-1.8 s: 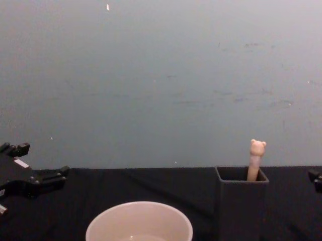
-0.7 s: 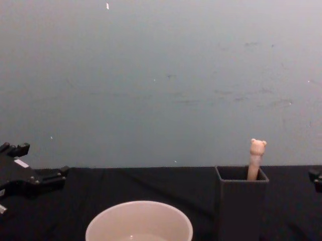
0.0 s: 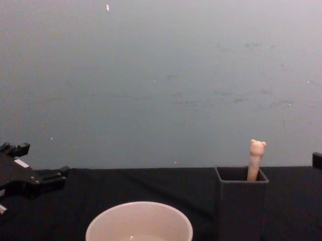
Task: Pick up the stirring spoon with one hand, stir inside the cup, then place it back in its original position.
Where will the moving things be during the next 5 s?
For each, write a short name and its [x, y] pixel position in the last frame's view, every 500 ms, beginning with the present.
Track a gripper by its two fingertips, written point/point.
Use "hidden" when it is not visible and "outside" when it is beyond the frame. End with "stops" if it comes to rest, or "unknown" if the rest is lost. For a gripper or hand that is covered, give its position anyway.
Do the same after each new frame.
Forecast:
spoon with bear-shaped handle: [250, 195] [250, 195] [250, 195] [250, 195] [250, 195] [250, 195] [251, 195] [253, 194] [255, 193] [255, 189] [254, 169]
robot's right gripper: [317, 159]/outside [294, 173]/outside [260, 170]/[290, 152] [250, 164]/[278, 149] [245, 162]/[273, 148] [242, 160]/[271, 147] [243, 160]/[271, 147] [248, 157]/[265, 149] [255, 155]/[262, 152] [255, 155]/[261, 152] [255, 131]/[261, 129]

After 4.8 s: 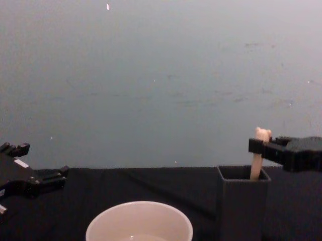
spoon with bear-shaped handle: [253, 183] [257, 148] [257, 115] [247, 93] [221, 104] [197, 139] [182, 168] [169, 187] [155, 199] [146, 205] [145, 200]
robot's right gripper: [254, 145]/[260, 142] [260, 106]/[266, 106] [267, 73]/[273, 73] [262, 38]/[268, 40] [228, 58]/[234, 59] [201, 89]/[207, 88] [183, 119]/[190, 116] [165, 134]/[172, 130] [152, 152]/[159, 147] [135, 162]/[142, 157] [121, 163]/[129, 158]

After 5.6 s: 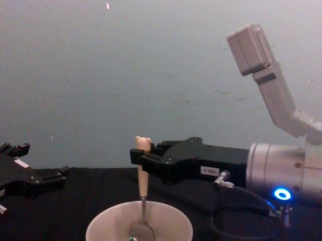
spoon with bear-shaped handle: [143, 194] [164, 199] [154, 212] [142, 216] [138, 203] [150, 199] [157, 203] [143, 210] [133, 208] [139, 198] [154, 199]
robot's right gripper: [136, 155]/[144, 150] [161, 153]/[168, 148] [154, 173]/[161, 167] [129, 171]/[137, 166] [126, 162]/[133, 157] [145, 155]/[152, 151] [160, 161]/[167, 157] [143, 166]/[150, 161] [123, 163]/[130, 159] [133, 158]/[140, 154] [150, 157]/[157, 152]

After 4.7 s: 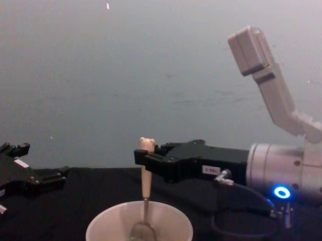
spoon with bear-shaped handle: [145, 195] [160, 202] [153, 222] [145, 213] [137, 204] [151, 204] [153, 189] [155, 177] [165, 156] [186, 125] [211, 105]
robot's right gripper: [140, 156]/[147, 151] [155, 160]/[162, 155] [146, 178]/[153, 172] [127, 172]/[134, 167] [129, 163]/[137, 158] [146, 163]/[153, 158] [150, 146]/[158, 143] [152, 134]/[159, 131] [164, 114]/[172, 112] [189, 79]/[196, 79] [218, 60]/[225, 61]

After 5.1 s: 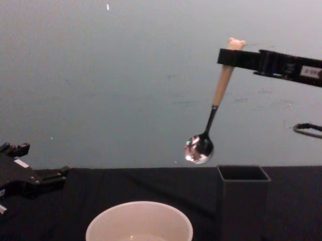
spoon with bear-shaped handle: [216, 101] [243, 96] [257, 113] [256, 138] [251, 166] [250, 183] [250, 189] [250, 191] [251, 192] stops
robot's right gripper: [225, 57]/[232, 58] [253, 49]/[259, 50] [266, 66]/[272, 66] [260, 94]/[267, 93] [251, 126]/[257, 124] [247, 145]/[253, 142] [246, 150]/[253, 147] [247, 151]/[253, 148] [243, 151]/[255, 146] [236, 154]/[261, 143] [242, 113]/[275, 105]

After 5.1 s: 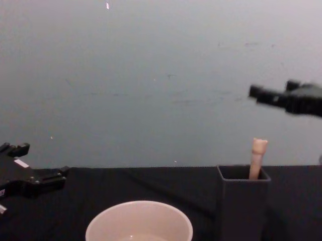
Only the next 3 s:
robot's right gripper: [252, 94]/[288, 88] [306, 112]/outside [315, 146]/outside [314, 145]/outside stops

